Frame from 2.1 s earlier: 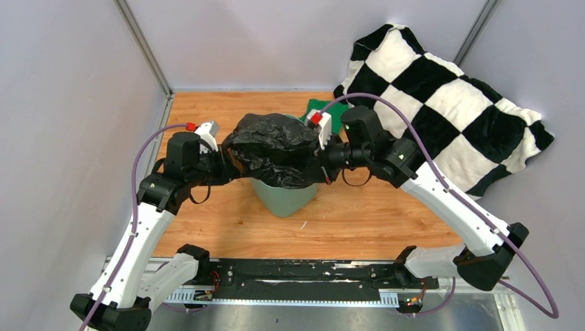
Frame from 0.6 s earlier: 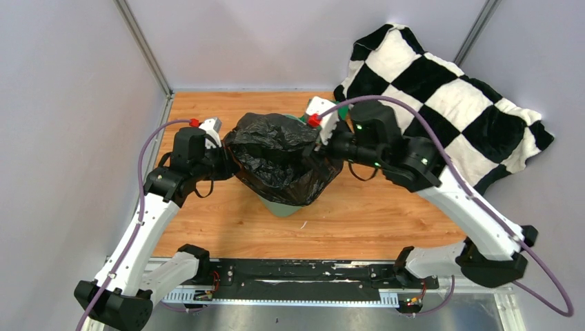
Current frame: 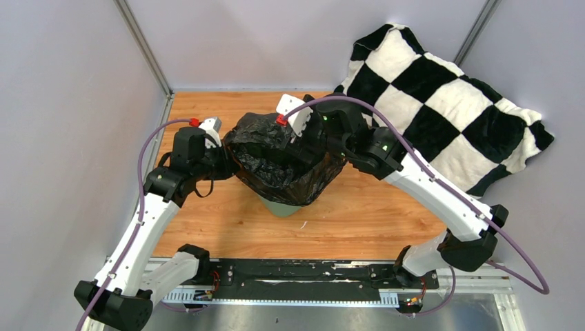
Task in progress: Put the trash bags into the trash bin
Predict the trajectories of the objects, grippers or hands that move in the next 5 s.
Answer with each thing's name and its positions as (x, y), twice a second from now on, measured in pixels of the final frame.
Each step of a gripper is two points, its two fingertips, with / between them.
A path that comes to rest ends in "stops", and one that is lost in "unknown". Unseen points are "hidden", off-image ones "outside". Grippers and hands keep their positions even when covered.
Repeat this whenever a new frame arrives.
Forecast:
robot's right gripper: (291, 144)/(304, 117) (291, 139)/(295, 129) (292, 107)/(292, 107) (299, 111)/(300, 110) (302, 117)/(303, 116) (305, 122)/(307, 121) (304, 124)/(321, 117) (321, 135)/(338, 128) (317, 153)/(334, 144) (318, 156)/(331, 149) (323, 156)/(326, 155)

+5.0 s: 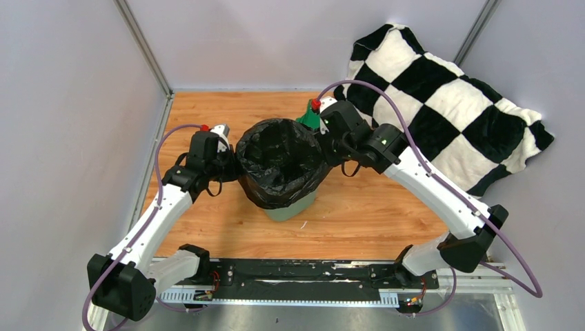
robot's right gripper: (324, 156)/(325, 156) (334, 159)/(334, 159) (320, 158)/(327, 155) (326, 156)/(327, 155) (324, 159)/(330, 156) (329, 158)/(329, 158) (335, 171)/(335, 171) (334, 177)/(334, 177) (334, 176)/(334, 176) (337, 172)/(347, 173) (328, 177)/(336, 180)

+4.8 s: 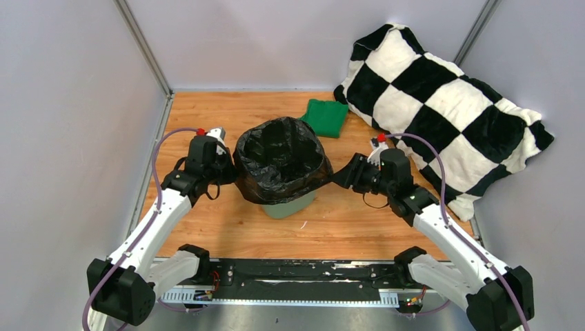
robot's left gripper: (239, 173)/(239, 173) (240, 173)/(240, 173) (240, 174)/(240, 174) (240, 174)/(240, 174) (239, 178)/(239, 178) (238, 189)/(238, 189) (238, 189)/(238, 189) (239, 189)/(239, 189) (239, 190)/(239, 190) (238, 189)/(239, 188) (229, 187)/(239, 184)
robot's right gripper: (331, 177)/(339, 179) (329, 175)/(335, 179) (328, 171)/(332, 175) (330, 173)/(330, 173) (332, 177)/(332, 177) (333, 190)/(333, 190) (341, 193)/(341, 193) (339, 183)/(354, 183) (325, 145)/(342, 140) (279, 154)/(295, 144) (278, 164)/(292, 154)

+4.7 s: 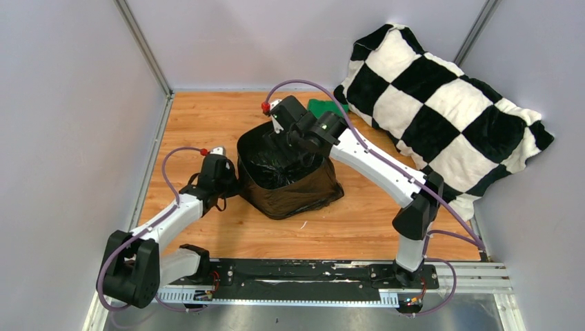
robot's left gripper: (235, 187)/(240, 186) (224, 186)/(237, 183) (221, 184)/(235, 180) (226, 184)/(237, 181) (227, 184)/(238, 181) (227, 184)/(238, 181) (227, 184)/(238, 181) (227, 183)/(238, 180) (228, 180)/(239, 177) (226, 179)/(237, 176) (223, 171)/(235, 167)
robot's right gripper: (279, 162)/(294, 151) (280, 170)/(290, 163) (287, 176)/(287, 176) (288, 180)/(288, 180) (289, 183)/(289, 183) (291, 187)/(291, 187) (291, 189)/(292, 189) (291, 191)/(293, 190) (291, 193)/(293, 192) stops

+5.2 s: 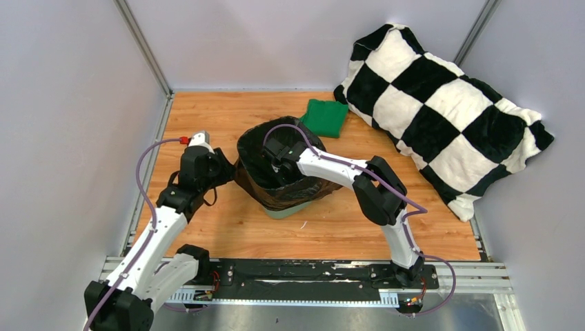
robot's left gripper: (225, 170)/(234, 167) (237, 173)/(240, 172) (242, 176)/(245, 175) (236, 175)/(239, 174) (233, 169)/(238, 167) (228, 155)/(234, 153) (228, 158)/(235, 156) (219, 145)/(235, 141) (234, 153)/(246, 151) (239, 151)/(249, 150) (240, 151)/(250, 149)

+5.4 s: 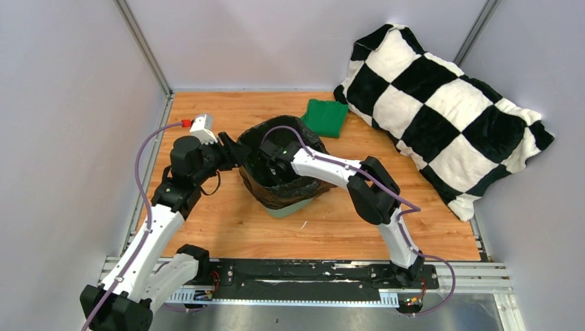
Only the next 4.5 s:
robot's right gripper: (292, 201)/(295, 198) (292, 201)/(295, 199) (295, 200)/(299, 197) (291, 196)/(295, 194) (291, 197)/(295, 194) (289, 195)/(292, 193) (288, 191)/(291, 189) (288, 187)/(292, 184) (287, 184)/(291, 182) (286, 190)/(290, 187)

